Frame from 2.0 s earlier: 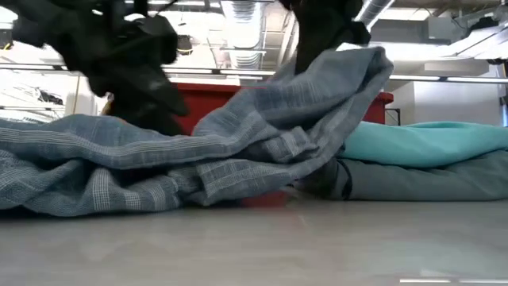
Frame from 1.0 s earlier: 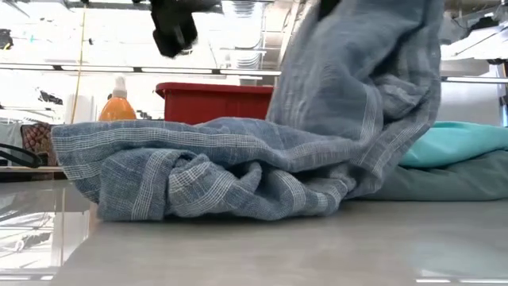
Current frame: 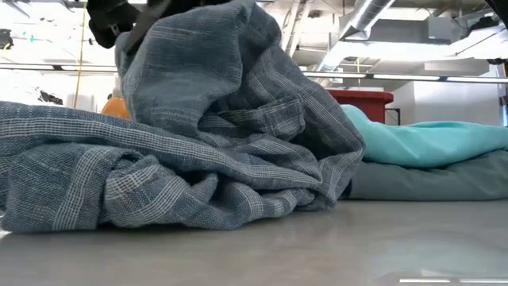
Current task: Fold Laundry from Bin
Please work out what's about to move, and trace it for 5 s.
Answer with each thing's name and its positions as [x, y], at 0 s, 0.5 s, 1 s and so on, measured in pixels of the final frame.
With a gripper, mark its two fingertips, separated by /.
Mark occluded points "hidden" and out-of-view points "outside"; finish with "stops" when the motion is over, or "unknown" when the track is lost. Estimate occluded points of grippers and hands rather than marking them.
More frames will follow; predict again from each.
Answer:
blue plaid shirt: [179, 137] [169, 150] [158, 163] [151, 170] [165, 162] [167, 159] [167, 159] [160, 161] [135, 165] [156, 148] [259, 70]
left gripper: outside outside outside [97, 104]/[79, 105] [99, 91]/[71, 91] outside [131, 119]/[91, 119] [130, 142]/[90, 153] [111, 157]/[97, 179] [123, 149]/[115, 161] [183, 61]/[177, 70]
right gripper: [131, 57]/[125, 52] [81, 89]/[99, 83] [30, 120]/[72, 113] [0, 121]/[48, 112] [0, 113]/[36, 99] outside [291, 70]/[357, 132] [281, 118]/[336, 180] [217, 155]/[260, 204] [254, 156]/[264, 172] [323, 56]/[330, 65]

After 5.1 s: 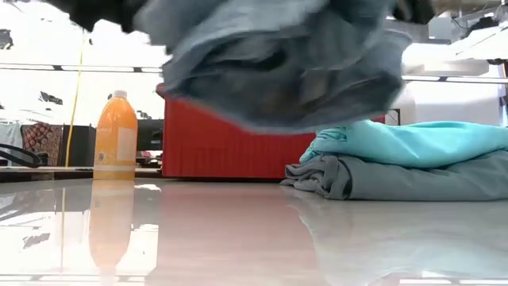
blue plaid shirt: [279, 54] [417, 52] [416, 83] [413, 103] [413, 104] [412, 110] [411, 116] [412, 118] [415, 123] [411, 119] [411, 119]
left gripper: [194, 44]/[189, 52] [369, 52]/[365, 62] [365, 71]/[360, 83] [355, 83]/[348, 97] [351, 71]/[341, 91] [341, 60]/[323, 76] [347, 93]/[329, 105] [337, 112]/[320, 120] [318, 101]/[307, 107] [281, 50]/[269, 58] [241, 31]/[234, 37]
right gripper: [337, 36]/[343, 44] [437, 36]/[441, 44] [439, 67]/[443, 72] [432, 82]/[438, 85] [384, 50]/[392, 63] [382, 93]/[389, 98] [370, 96]/[378, 100] [383, 104]/[391, 108] [392, 118]/[399, 123] outside outside

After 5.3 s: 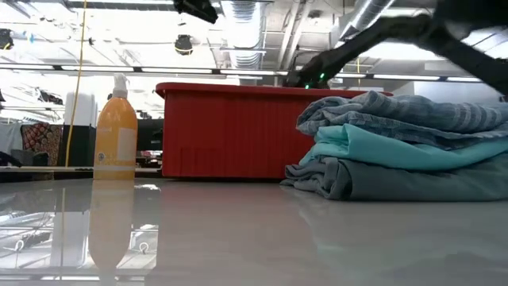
black shirt: hidden hidden hidden [291, 62] [277, 74] [263, 86] [239, 115] [224, 135] [221, 142] [223, 137] [247, 87]
left gripper: [217, 19]/[214, 24] [215, 20]/[211, 27] [213, 21]/[209, 29] outside outside outside outside outside outside [171, 79]/[155, 79] outside
right gripper: [286, 119]/[295, 119] [287, 112]/[294, 112] [287, 107]/[294, 107] outside outside outside outside outside outside [464, 87]/[473, 87] outside

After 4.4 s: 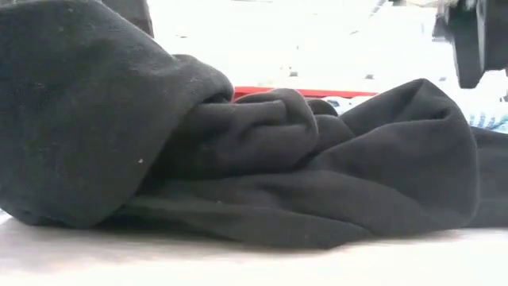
black shirt: [218, 147] [242, 97] [266, 48] [260, 68] [250, 87] [243, 103] [246, 103] [251, 104] [258, 105] [265, 106] [270, 107]
left gripper: [171, 79]/[155, 79] outside outside outside outside [107, 34]/[100, 36] [155, 7]/[147, 10] outside outside outside [160, 158]/[164, 146]

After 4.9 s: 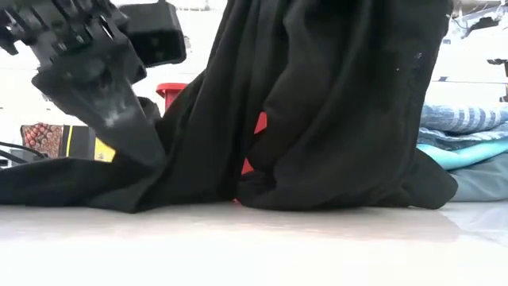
black shirt: [270, 107] [270, 106] [271, 85] [273, 59] [275, 60] [271, 83] [262, 83] [259, 66] [225, 64] [202, 89] [206, 117]
left gripper: [163, 165]/[168, 151] [151, 130]/[148, 125] outside outside outside outside outside outside outside outside outside

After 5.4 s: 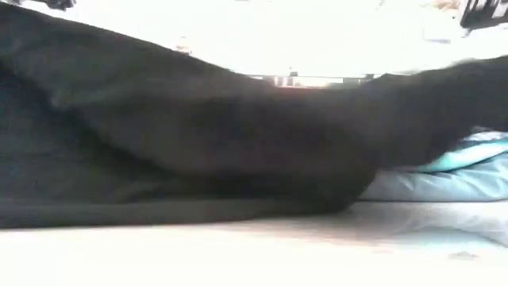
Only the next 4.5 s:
black shirt: [210, 135] [222, 153] [234, 171] [241, 176] [244, 165] [218, 79] [226, 71] [233, 93] [239, 114] [246, 135]
left gripper: outside outside [33, 111]/[22, 115] [40, 113]/[29, 116] [49, 116]/[40, 118] outside outside outside outside [125, 107]/[81, 98]
right gripper: [488, 79]/[498, 79] [447, 88]/[457, 88] [405, 96]/[415, 96] [377, 85]/[386, 85] [357, 62]/[366, 62] outside outside outside outside outside

